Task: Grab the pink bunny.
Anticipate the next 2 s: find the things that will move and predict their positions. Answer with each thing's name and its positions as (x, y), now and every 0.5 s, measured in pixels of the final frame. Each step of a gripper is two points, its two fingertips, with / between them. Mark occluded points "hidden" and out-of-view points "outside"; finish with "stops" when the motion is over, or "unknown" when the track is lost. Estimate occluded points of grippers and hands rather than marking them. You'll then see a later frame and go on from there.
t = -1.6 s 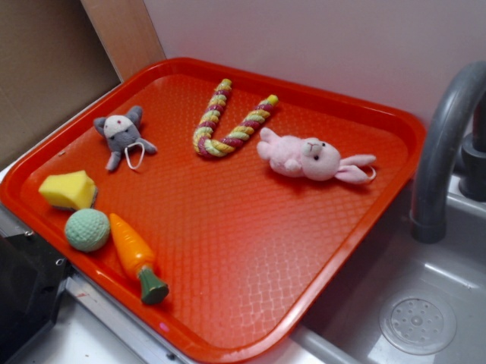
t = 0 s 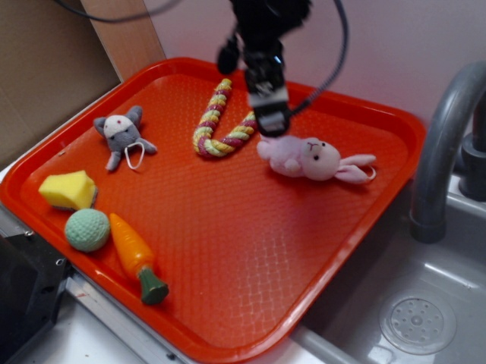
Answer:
pink plush bunny: (311, 158) (313, 156) (314, 153) (229, 105) (102, 27)
black robot gripper: (274, 133)/(269, 93) (290, 157)/(287, 121) (305, 180)/(306, 150) (240, 132)/(234, 103) (135, 55)/(121, 27)

